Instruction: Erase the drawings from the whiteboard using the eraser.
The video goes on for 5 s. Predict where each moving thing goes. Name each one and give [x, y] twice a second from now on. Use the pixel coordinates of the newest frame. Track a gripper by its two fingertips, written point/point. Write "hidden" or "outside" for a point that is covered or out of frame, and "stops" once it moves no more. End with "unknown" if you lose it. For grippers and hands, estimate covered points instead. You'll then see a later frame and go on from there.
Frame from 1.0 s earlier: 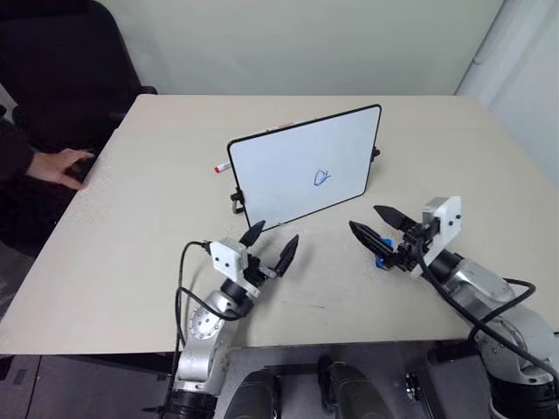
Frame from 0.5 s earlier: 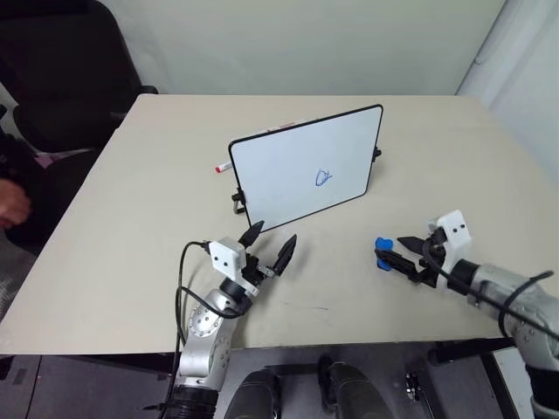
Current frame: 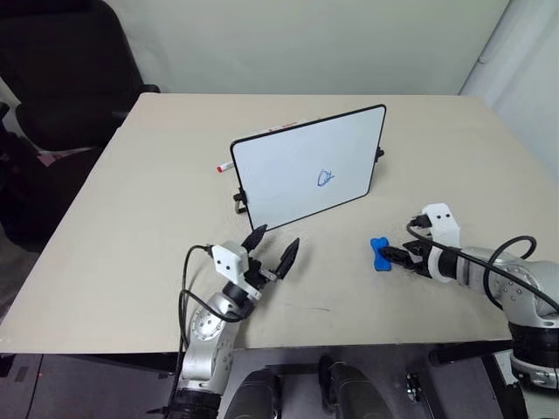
blue bone-shaped eraser: [381, 254] [385, 253] [384, 251] [382, 248] [372, 235] [340, 191] [329, 177] [326, 175] [289, 184] [304, 182] [319, 182]
left gripper: [266, 224]/[300, 238] [264, 226]/[297, 239] [264, 227]/[297, 241] [264, 228]/[298, 241] [263, 227]/[297, 241] [257, 225]/[290, 239] [250, 224]/[284, 238] [249, 224]/[282, 237] [249, 223]/[283, 236] [246, 221]/[280, 233] [243, 219]/[277, 232]
right gripper: [378, 250]/[403, 244] [371, 244]/[397, 237] [367, 254]/[391, 243] [372, 253]/[384, 244] [365, 240]/[374, 233] [334, 196]/[345, 190] [322, 182]/[334, 176] [318, 180]/[330, 175] [281, 189]/[293, 183] [296, 186]/[308, 182] [311, 186]/[323, 182]

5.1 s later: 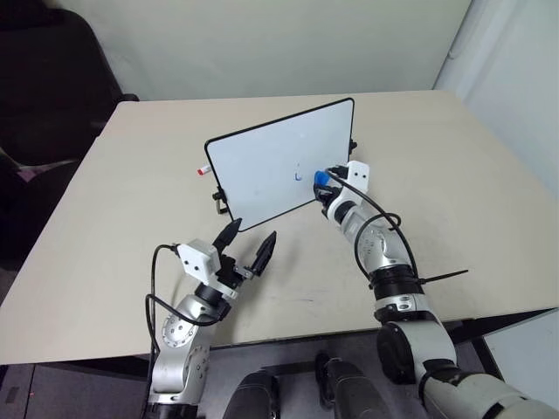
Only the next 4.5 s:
blue bone-shaped eraser: [321, 182] [288, 182] [299, 180] [304, 182] [302, 184] [307, 184] [299, 169] [291, 154] [305, 176] [325, 196]
left gripper: [242, 218]/[276, 231] [243, 219]/[277, 231] [245, 216]/[279, 230] [244, 216]/[278, 230] [244, 216]/[278, 230] [244, 216]/[278, 230] [245, 216]/[279, 229] [246, 216]/[280, 229] [249, 214]/[283, 227] [253, 213]/[286, 227]
right gripper: [314, 186]/[326, 182] [280, 186]/[292, 181] [293, 184]/[304, 180] [298, 186]/[309, 181] [296, 188]/[307, 183] [301, 188]/[313, 183] [292, 173]/[304, 169] [282, 159]/[295, 155] [297, 181]/[309, 175] [319, 202]/[330, 195]

